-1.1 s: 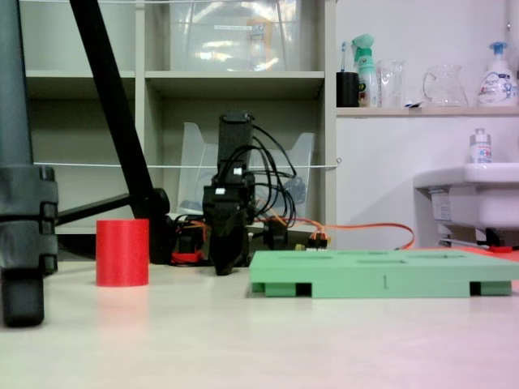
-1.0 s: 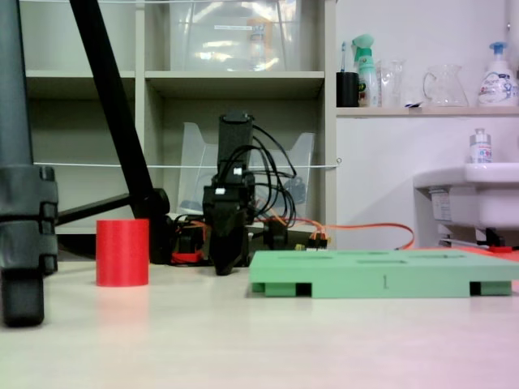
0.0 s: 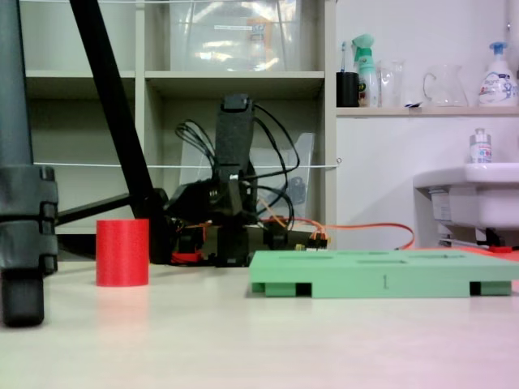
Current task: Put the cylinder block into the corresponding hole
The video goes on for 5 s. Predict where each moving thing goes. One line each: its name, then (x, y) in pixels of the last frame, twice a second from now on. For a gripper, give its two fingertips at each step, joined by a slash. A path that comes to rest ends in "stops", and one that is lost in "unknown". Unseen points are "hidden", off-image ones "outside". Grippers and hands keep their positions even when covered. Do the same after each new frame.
red cylinder block: (122, 253) (122, 253) (122, 253) (116, 252) (158, 197) (259, 198) (298, 224) (302, 241) (302, 250) stops
gripper: (174, 220)/(210, 215) (136, 232)/(185, 229) (103, 248)/(152, 245) (83, 243)/(127, 240) (114, 196)/(158, 192) (252, 178)/(296, 176) (279, 210)/(321, 207) (284, 229)/(326, 225) (271, 238)/(321, 234) (212, 149)/(258, 164) (199, 216)/(208, 247)

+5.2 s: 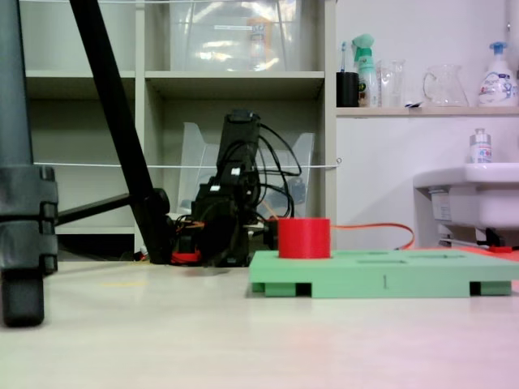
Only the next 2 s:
gripper: (208, 238)/(213, 267) (210, 251)/(214, 275) (223, 254)/(225, 278) (229, 256)/(230, 279) (229, 257)/(230, 279)

